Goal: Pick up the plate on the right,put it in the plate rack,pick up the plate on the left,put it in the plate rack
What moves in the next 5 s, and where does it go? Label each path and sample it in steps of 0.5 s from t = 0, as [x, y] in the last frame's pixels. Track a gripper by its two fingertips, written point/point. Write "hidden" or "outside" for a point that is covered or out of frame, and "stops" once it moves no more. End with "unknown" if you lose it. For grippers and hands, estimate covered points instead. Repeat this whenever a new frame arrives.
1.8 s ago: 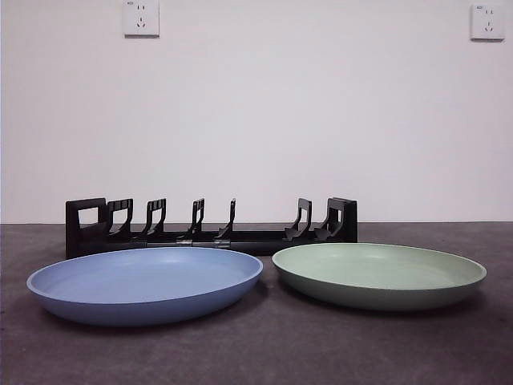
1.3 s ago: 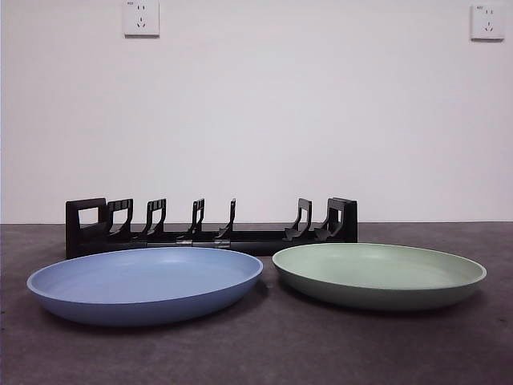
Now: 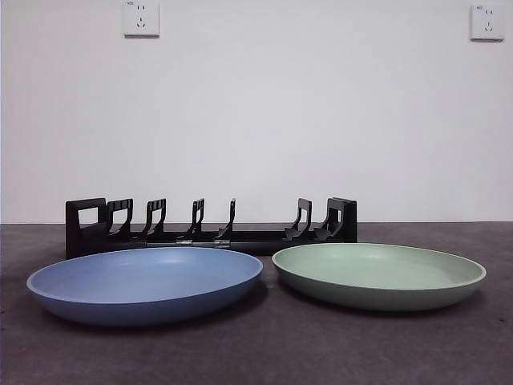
green plate: [379, 275] [379, 275] [379, 275] [379, 275] [379, 275] [373, 276] [380, 208] [383, 135] [364, 90] [355, 68] [344, 52]
left gripper: outside outside [95, 4]/[104, 0] [100, 3]/[108, 0] [102, 4]/[111, 0] [108, 4]/[117, 0] [158, 21]/[169, 0] [215, 49]/[228, 7] [260, 95]/[274, 36] [266, 104]/[279, 45] [268, 87]/[267, 40]
right gripper: outside [494, 3]/[511, 32] [463, 95]/[511, 128] [433, 197]/[502, 231] [428, 253]/[487, 274] [443, 276]/[464, 280] [453, 202]/[467, 203] [456, 120]/[469, 121] [441, 72]/[454, 78] [429, 54]/[438, 70] [425, 40]/[423, 76]

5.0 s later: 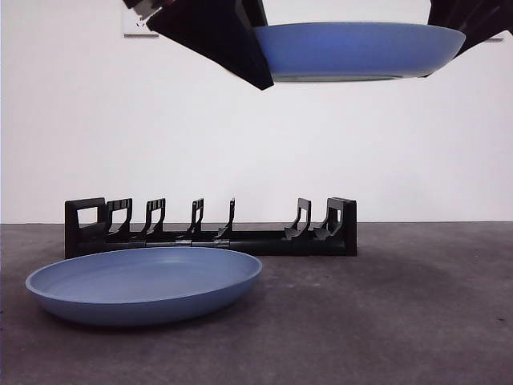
green plate: [344, 52] [339, 56] [304, 84] [264, 75] [179, 65] [138, 96] [132, 141] [131, 173] [132, 179] [139, 181] [144, 184]
left gripper: [268, 87]/[267, 40] [275, 86]/[271, 49] [259, 101]/[256, 70] [250, 66]/[244, 47] [184, 35]/[176, 29] [143, 67]/[134, 62] [138, 116]/[131, 110] [139, 152]/[132, 146] [142, 162]/[133, 156] [149, 165]/[134, 164] [147, 132]/[126, 137]
right gripper: [425, 40]/[423, 76] [421, 34]/[420, 83] [408, 46]/[421, 81] outside outside [481, 0]/[501, 27] [480, 0]/[500, 28] [478, 0]/[498, 29] [475, 0]/[495, 28] [475, 0]/[495, 28] [466, 0]/[492, 27]

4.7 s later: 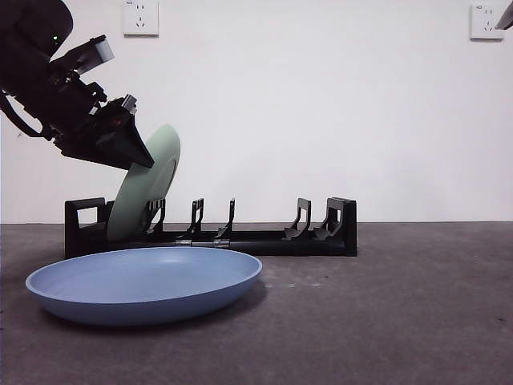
blue plate: [144, 286] [144, 286] [144, 286] [144, 286] [143, 286] [140, 286] [145, 277] [191, 172] [244, 60] [248, 58] [257, 55]
left gripper: [152, 165]/[131, 168] [143, 111]/[123, 118] outside outside outside outside [62, 5]/[109, 0] [90, 46]/[143, 22] [128, 85]/[163, 44] [148, 84]/[155, 42] [202, 54]/[200, 25]
right gripper: [475, 0]/[495, 28] [459, 0]/[488, 27] [363, 8]/[419, 68] [232, 183]/[295, 223] [217, 243]/[277, 267] [230, 263]/[261, 274] [247, 260]/[260, 264] [297, 158]/[308, 165] [345, 55]/[356, 80] [344, 42]/[361, 84] [333, 40]/[360, 84]

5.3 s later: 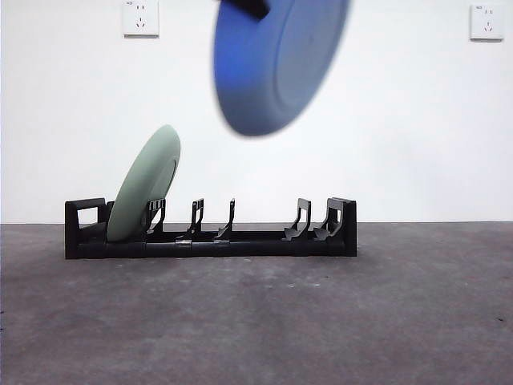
blue plate: [281, 38] [229, 39] [230, 91] [228, 141] [221, 172] [219, 181] [225, 184] stops
left gripper: [265, 16]/[256, 2] [240, 15]/[229, 11] [241, 84]/[230, 80] [240, 144]/[229, 140] [234, 177]/[222, 174] [229, 189]/[217, 185] [229, 190]/[210, 186] [230, 142]/[207, 143] outside outside outside

